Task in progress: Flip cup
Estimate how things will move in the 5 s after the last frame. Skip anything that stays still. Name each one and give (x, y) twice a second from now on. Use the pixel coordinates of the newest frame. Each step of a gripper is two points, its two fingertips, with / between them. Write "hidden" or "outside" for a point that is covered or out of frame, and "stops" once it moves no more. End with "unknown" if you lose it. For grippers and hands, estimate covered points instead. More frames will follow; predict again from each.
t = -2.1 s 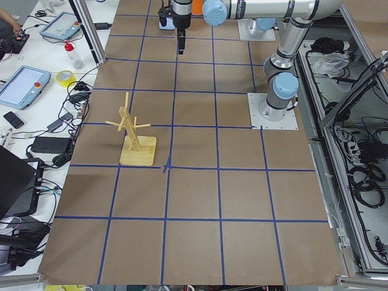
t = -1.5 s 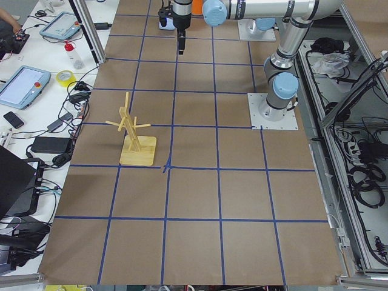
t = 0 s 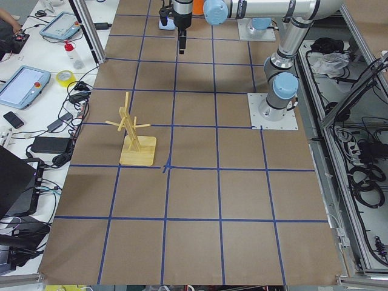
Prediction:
light blue cup: (167, 24) (167, 24) (167, 24) (167, 24) (167, 24) (167, 24) (167, 25) (167, 25) (168, 29) (169, 43) (171, 51)
robot's right gripper: (163, 0)/outside (160, 16)/(162, 9) (160, 23)/(162, 16) (161, 26)/(163, 18) (163, 28)/(165, 21) (164, 29)/(166, 22) (165, 30)/(166, 26) (165, 27)/(165, 25) (166, 35)/(165, 33) (173, 48)/(170, 46) (174, 55)/(170, 54)

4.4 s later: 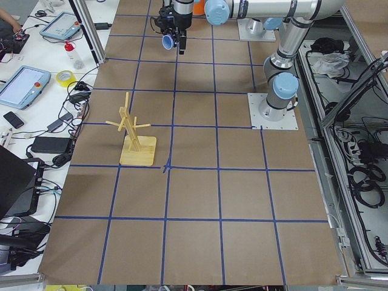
light blue cup: (169, 41) (171, 50) (173, 58) (174, 63) (175, 64) (175, 67) stops
robot's left gripper: (181, 55)/(180, 43) (181, 55)/(180, 43) (181, 55)/(180, 43) (182, 55)/(180, 43) (181, 56)/(180, 43) (181, 56)/(180, 44) (181, 59)/(179, 47) (180, 61)/(178, 48) (179, 63)/(177, 51) (172, 67)/(171, 53) (168, 70)/(166, 56)
robot's right gripper: (172, 47)/(169, 45) (174, 53)/(170, 52) (176, 65)/(172, 64) (177, 67)/(173, 67) (178, 68)/(173, 67) (181, 67)/(170, 66) (182, 66)/(169, 65) (182, 64)/(168, 62) (181, 48)/(167, 46) (175, 26)/(162, 21) (170, 7)/outside

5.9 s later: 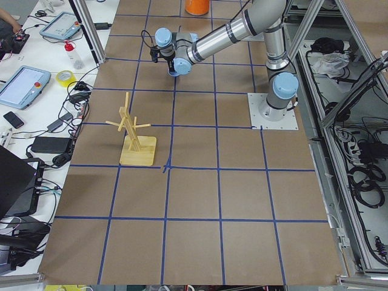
light blue cup: (174, 67) (170, 67) (166, 67) (157, 72) (147, 86) (145, 93) (144, 98) stops
robot's left gripper: (173, 70)/(171, 56) (171, 65)/(170, 61) (164, 60)/(164, 59) (155, 64)/(155, 64) (146, 78)/(147, 77) (145, 86)/(145, 85) (144, 90)/(144, 89) (144, 91)/(145, 90) (145, 89)/(147, 80) (156, 70)/(158, 59) (176, 51)/(177, 39)

